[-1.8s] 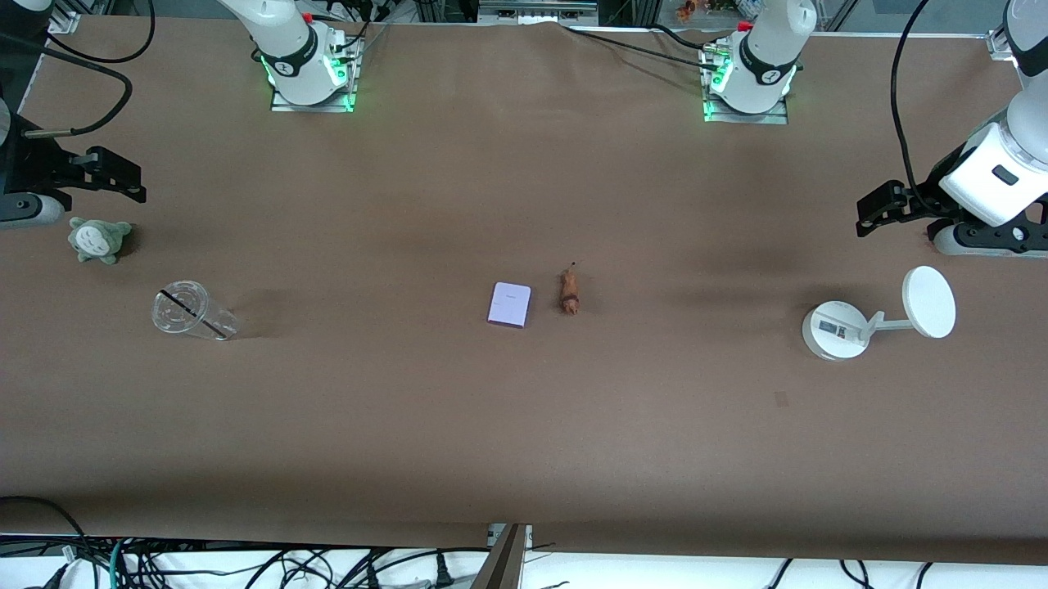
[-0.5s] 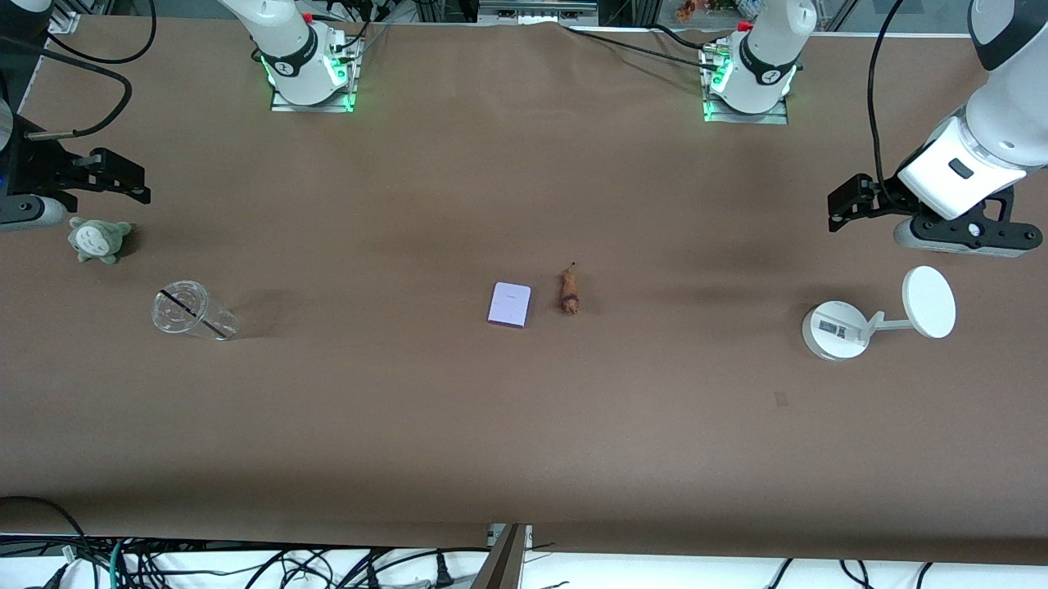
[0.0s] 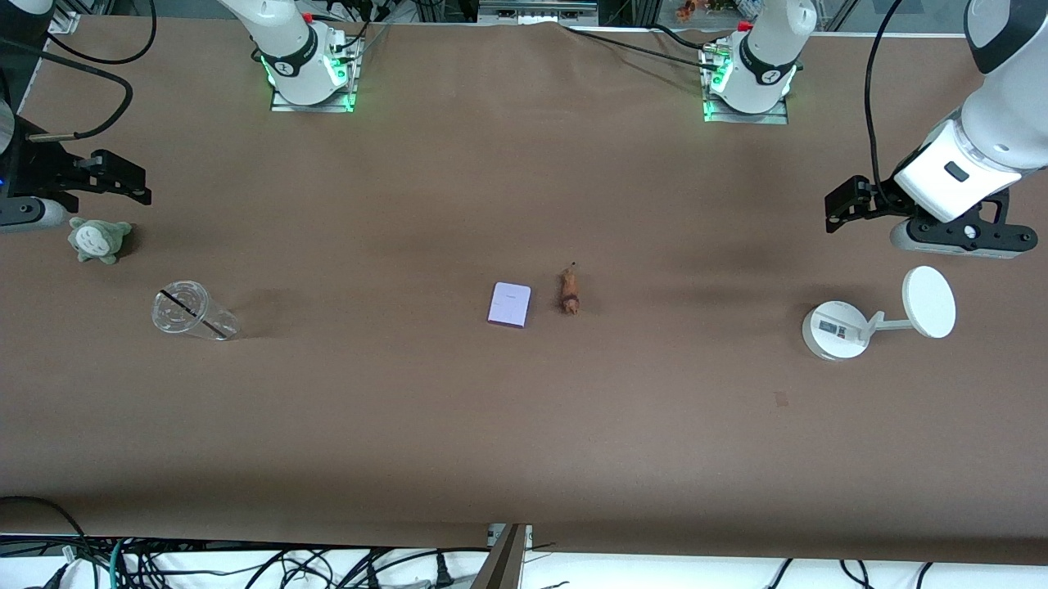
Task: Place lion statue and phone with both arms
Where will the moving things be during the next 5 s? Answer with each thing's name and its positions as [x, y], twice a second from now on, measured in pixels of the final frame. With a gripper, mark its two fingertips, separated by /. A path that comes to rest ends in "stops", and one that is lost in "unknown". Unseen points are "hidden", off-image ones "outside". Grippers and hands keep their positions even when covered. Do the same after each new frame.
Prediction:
small brown lion statue: [570, 291] [570, 291] hidden hidden hidden hidden hidden hidden hidden [780, 327] [780, 326]
robot's left gripper: [829, 227]/[894, 233] [731, 255]/[787, 268] [588, 281]/[635, 286] [549, 286]/[593, 289] [544, 290]/[584, 293] [559, 298]/[575, 300] [634, 318]/[652, 320] [735, 330]/[755, 334] [766, 330]/[785, 333] [777, 333]/[794, 336] [768, 329]/[788, 333]
robot's right gripper: [80, 206]/[146, 199] [81, 205]/[147, 199] [82, 206]/[148, 200] [82, 207]/[148, 201] [84, 208]/[149, 202] [83, 220]/[150, 214] [120, 237]/[183, 228] [248, 261]/[307, 257] [379, 286]/[430, 292] [448, 301]/[493, 310] [477, 316]/[520, 325]

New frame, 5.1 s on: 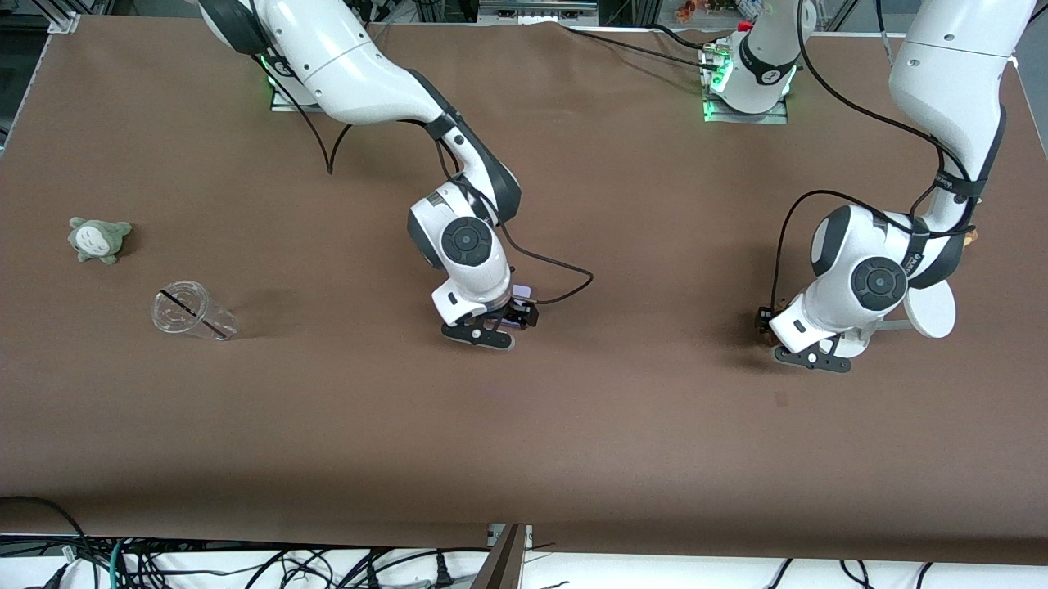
lavender folded phone: [509, 304] [509, 304] [509, 304] [506, 306] [474, 319] [367, 319] [284, 321] stops
robot's left gripper: [764, 328]/[791, 333] [759, 325]/[806, 334] [789, 304]/[847, 315] [826, 275]/[891, 284] [860, 270]/[930, 276] [861, 236]/[929, 238] [850, 222]/[917, 225] stops
robot's right gripper: [480, 317]/[521, 326] [486, 316]/[527, 322] [486, 316]/[528, 318] [488, 317]/[524, 319] [451, 328]/[489, 328] [338, 339]/[379, 330] [258, 343]/[298, 331] [251, 342]/[289, 331] [259, 340]/[296, 330] [256, 341]/[297, 330] [223, 331]/[270, 318]

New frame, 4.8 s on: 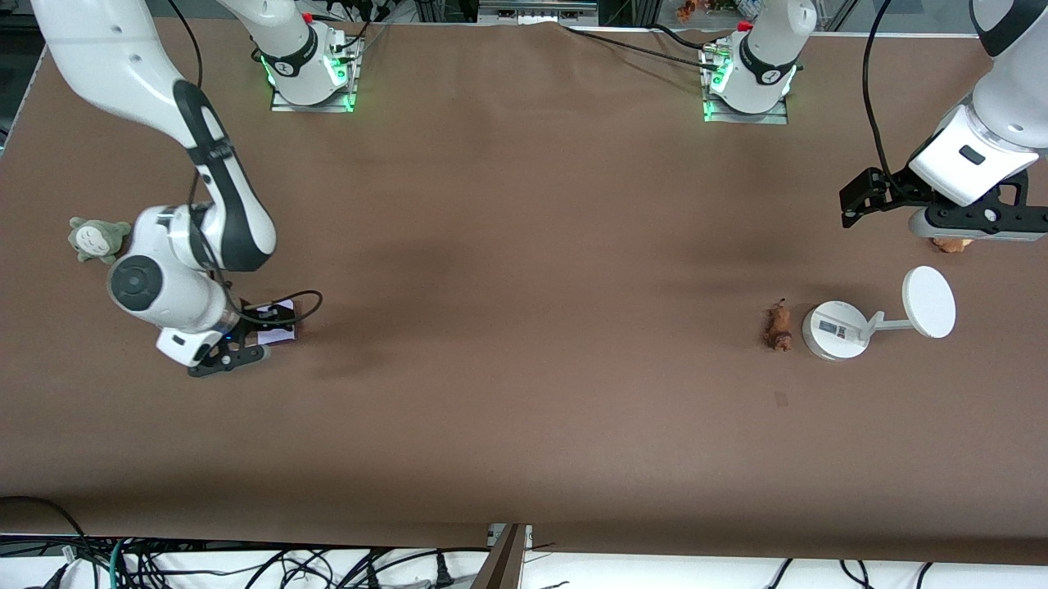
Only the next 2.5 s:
robot's right gripper: [242, 339]/[286, 327] [173, 293]/[228, 282] [117, 234]/[180, 225] [110, 223]/[175, 215] [96, 209]/[162, 203] [102, 179]/[166, 173]

